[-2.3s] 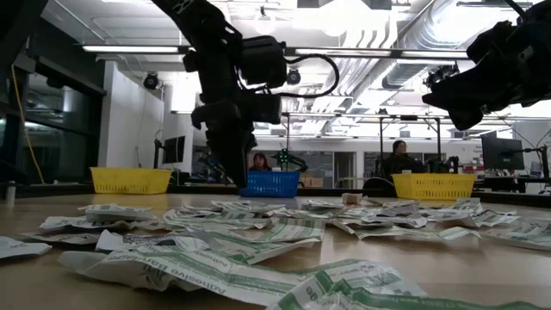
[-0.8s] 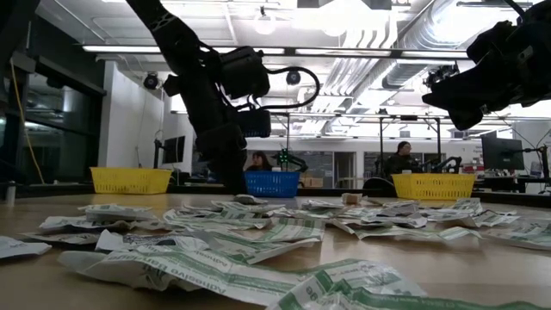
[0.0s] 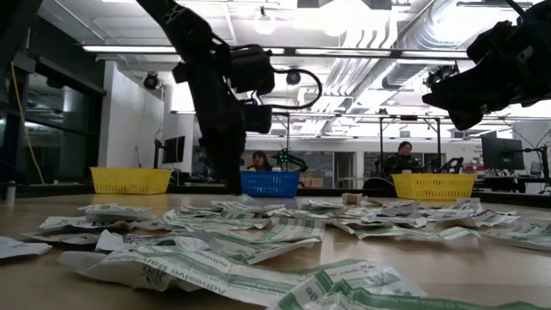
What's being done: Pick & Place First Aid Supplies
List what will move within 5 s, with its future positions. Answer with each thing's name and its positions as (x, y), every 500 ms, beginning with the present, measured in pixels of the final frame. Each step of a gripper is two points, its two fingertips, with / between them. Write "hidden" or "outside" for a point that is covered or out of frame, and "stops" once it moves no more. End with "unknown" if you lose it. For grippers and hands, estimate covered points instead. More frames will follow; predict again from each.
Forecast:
small white sachet: (247, 201) (251, 178) (256, 154) (258, 154) (260, 160) (261, 164) hidden hidden hidden hidden hidden
robot's left gripper: (239, 180)/(239, 180) (251, 158)/(251, 158) (253, 137)/(253, 137) (250, 130)/(250, 130) (256, 145)/(256, 145) (255, 155)/(256, 154) (252, 155)/(258, 153) (259, 161)/(262, 159) (260, 161)/(264, 157) (262, 172)/(272, 167) (263, 175)/(273, 171)

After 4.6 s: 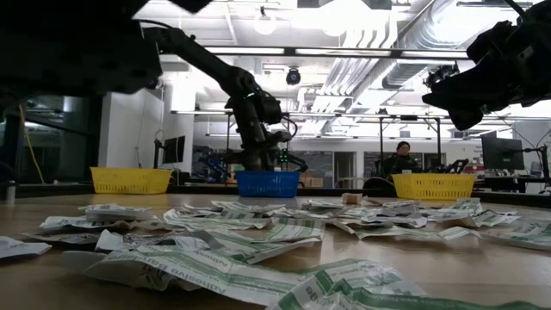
small white sachet: hidden hidden hidden hidden hidden (258, 167) (233, 156) (204, 149) (158, 155) (137, 164) hidden
robot's left gripper: (261, 174)/(272, 170) (264, 175)/(274, 171) (261, 185)/(271, 183) (261, 181)/(266, 181) (267, 167)/(267, 167) (269, 151)/(269, 151) (234, 134)/(234, 134) (209, 135)/(209, 135) (163, 144)/(163, 144) (143, 154)/(144, 154) (143, 152)/(151, 157)

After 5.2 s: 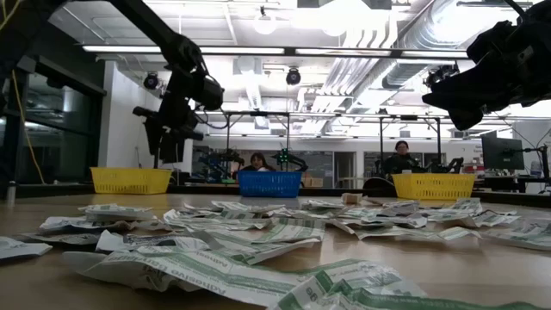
robot's left gripper: (152, 145)/(160, 149) (176, 134)/(182, 133) (188, 128)/(189, 125) (155, 144)/(152, 139) (109, 167)/(114, 163) (99, 176)/(115, 174) (92, 192)/(110, 192) (98, 180)/(116, 180) (70, 176)/(91, 177) (71, 195)/(92, 195) (66, 205)/(68, 205)

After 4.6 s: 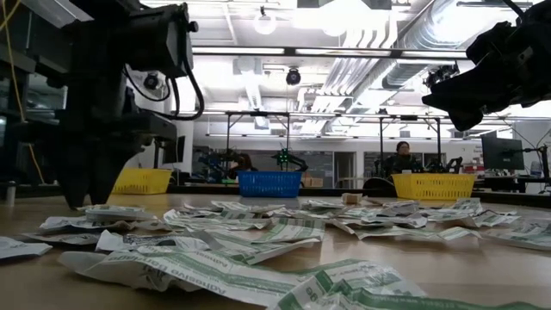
thin white packet: (102, 208) (99, 208) (143, 188) (198, 162) (253, 133) (274, 120) (283, 111) (284, 109) (303, 111) (349, 121) (395, 130)
robot's left gripper: (64, 200)/(85, 201) (67, 205)/(68, 205) (131, 173)/(131, 173) (192, 142)/(192, 142) (247, 120)/(247, 120) (264, 112)/(264, 112) (274, 102)/(274, 102) (277, 98)/(277, 98) (279, 96)/(279, 96) (252, 100)/(261, 92) (224, 95)/(233, 89)
robot's right gripper: (430, 93)/(423, 102) (430, 93)/(423, 102) (421, 98)/(417, 106) (419, 86)/(417, 101) (408, 77)/(407, 93) (358, 74)/(359, 88) (297, 96)/(302, 108) (290, 103)/(293, 110) (291, 107)/(292, 107) (315, 116)/(315, 116) (401, 129)/(401, 129)

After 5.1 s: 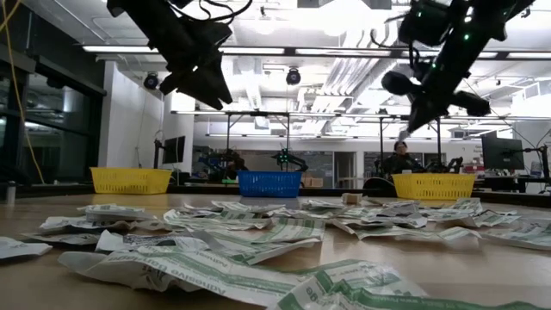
thin white packet: (405, 134) (427, 155) (424, 171) hidden hidden hidden hidden hidden hidden hidden hidden
robot's left gripper: (222, 96)/(231, 90) (213, 78)/(220, 71) (189, 55)/(194, 47) (166, 63)/(169, 53) (157, 79)/(160, 66) (115, 135)/(122, 120) (101, 162)/(110, 145) (98, 177)/(106, 162) (99, 176)/(108, 162) (100, 177)/(110, 163) (98, 176)/(105, 162)
robot's right gripper: (410, 133)/(410, 133) (427, 154)/(427, 154) (421, 167)/(422, 167) (409, 167)/(421, 170) (393, 154)/(406, 157) (382, 116)/(392, 123) (377, 104)/(386, 111) (361, 79)/(367, 89) (341, 51)/(341, 52) (249, 58)/(249, 58) (163, 114)/(163, 114)

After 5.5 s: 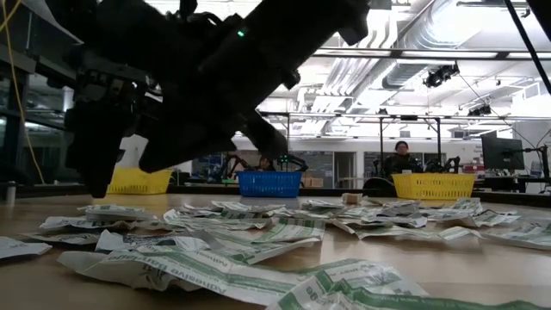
robot's left gripper: (99, 177)/(105, 162) (99, 177)/(104, 162) (99, 177)/(105, 162) (99, 177)/(104, 162) (93, 175)/(102, 160) (69, 200)/(81, 188) (65, 207)/(76, 191) (77, 200)/(87, 184) (84, 195)/(84, 195) (88, 195)/(88, 195) (104, 168)/(104, 168)
robot's right gripper: (144, 161)/(144, 161) (139, 179)/(139, 179) (137, 183)/(137, 183) (142, 200)/(142, 200) (146, 221)/(146, 221) (151, 223)/(151, 223) (152, 224)/(152, 224) (152, 225)/(152, 225) (152, 222)/(152, 222) (185, 122)/(185, 122) (224, 56)/(224, 56)

